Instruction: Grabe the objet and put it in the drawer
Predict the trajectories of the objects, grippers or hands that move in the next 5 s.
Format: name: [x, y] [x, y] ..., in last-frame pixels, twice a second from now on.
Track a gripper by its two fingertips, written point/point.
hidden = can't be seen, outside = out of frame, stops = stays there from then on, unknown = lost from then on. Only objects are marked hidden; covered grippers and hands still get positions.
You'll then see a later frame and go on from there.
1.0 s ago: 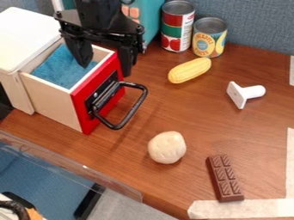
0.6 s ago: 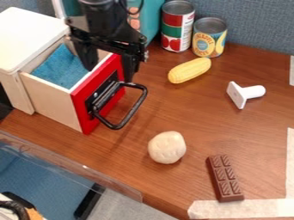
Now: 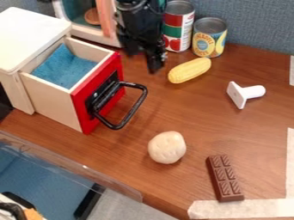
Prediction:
yellow toy corn cob: [189, 70] [189, 70] [189, 70] [189, 70] [188, 68] [185, 63] [174, 40] [114, 31] [67, 42] [64, 53] [70, 62]
black robot gripper: [129, 56]/[153, 73] [150, 57]/[172, 74] [164, 59]/[186, 76] [178, 58]/[199, 74] [177, 62]/[198, 77] [175, 59]/[195, 73] [164, 38]/[186, 50] [101, 28]/[129, 38] [55, 42]/[84, 47] [50, 58]/[80, 56] [54, 66]/[84, 61]

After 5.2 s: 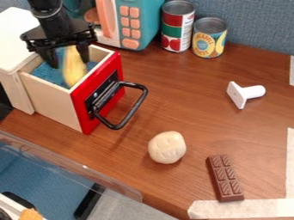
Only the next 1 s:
yellow toy corn cob: [74, 66] [64, 75] [64, 75]
black robot gripper: [56, 68]/[86, 62] [51, 64]/[88, 60] [53, 52]/[91, 51]

